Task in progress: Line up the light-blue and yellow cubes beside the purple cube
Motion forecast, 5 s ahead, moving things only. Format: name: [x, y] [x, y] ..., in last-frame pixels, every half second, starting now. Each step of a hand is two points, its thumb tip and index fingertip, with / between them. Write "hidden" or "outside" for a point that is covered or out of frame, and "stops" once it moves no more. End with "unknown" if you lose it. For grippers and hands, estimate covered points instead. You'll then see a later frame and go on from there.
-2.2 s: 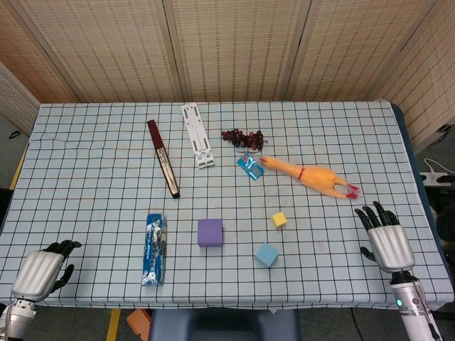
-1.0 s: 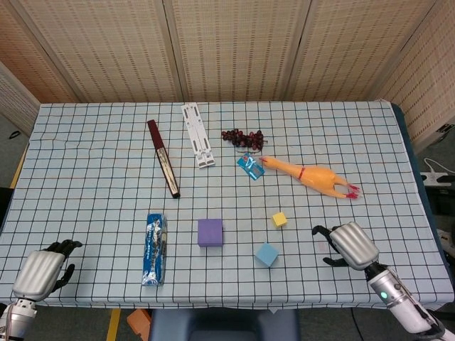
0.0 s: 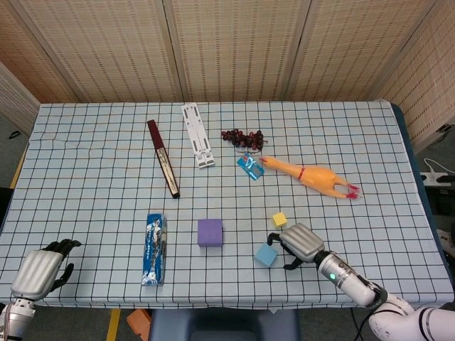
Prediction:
light-blue cube: [267, 255] [267, 255] [267, 257] [263, 252] [258, 245] [247, 239] [239, 233] [236, 232] [233, 231] [231, 230] [230, 233]
right robot hand: [284, 267]/[269, 244] [280, 265]/[261, 235] [277, 265]/[263, 241] [272, 259]/[262, 239] [266, 252]/[259, 232] [254, 246]/[249, 226] [245, 241]/[242, 221] [241, 240]/[238, 220] [238, 238]/[236, 219] [236, 237]/[235, 218] [235, 241]/[234, 222]

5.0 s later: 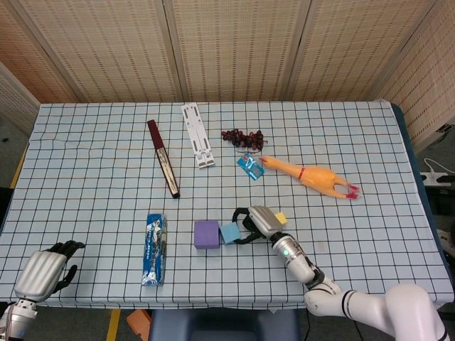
right robot hand: [235, 241]/[234, 222] [239, 243]/[231, 215] [245, 235]/[238, 219] [247, 227]/[243, 232] [245, 230]/[241, 236] [243, 232]/[239, 238] [241, 232]/[237, 239] [249, 231]/[245, 230] [263, 229]/[258, 214] [273, 229]/[267, 209] [275, 229]/[270, 211]

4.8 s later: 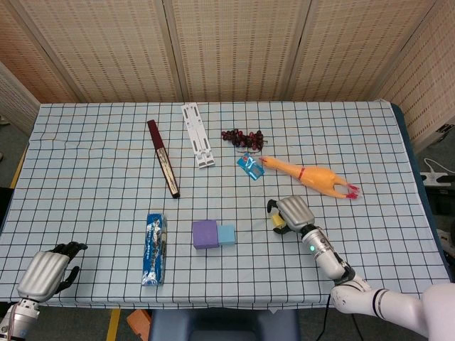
yellow cube: [279, 220] [279, 218] [280, 218] [282, 220] [272, 225] [257, 231] [252, 233] [249, 234] stops
right robot hand: [274, 229]/[269, 212] [276, 227]/[272, 210] [278, 228]/[272, 209] [280, 229]/[277, 213] [270, 233]/[269, 219] [256, 239]/[255, 225] [250, 240]/[250, 226] [248, 242]/[247, 227] [248, 242]/[245, 225] [251, 241]/[243, 218] [261, 232]/[256, 226]

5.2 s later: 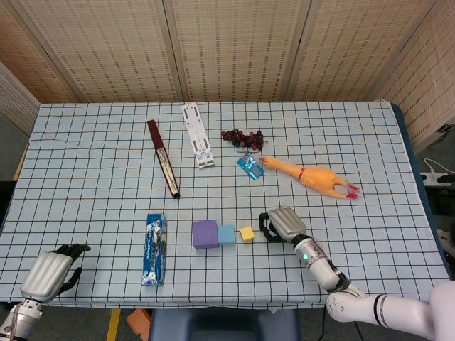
yellow cube: [247, 234] [247, 234] [247, 234] [246, 234] [245, 234] [242, 235] [240, 235] stops
right robot hand: [264, 229]/[262, 229] [262, 231]/[259, 232] [259, 232]/[257, 235] [258, 232]/[255, 235] [255, 233]/[253, 235] [253, 232]/[250, 234] [250, 232]/[247, 234] [250, 231]/[247, 233] [251, 230]/[248, 231] [250, 231]/[246, 233] [250, 233]/[245, 235]

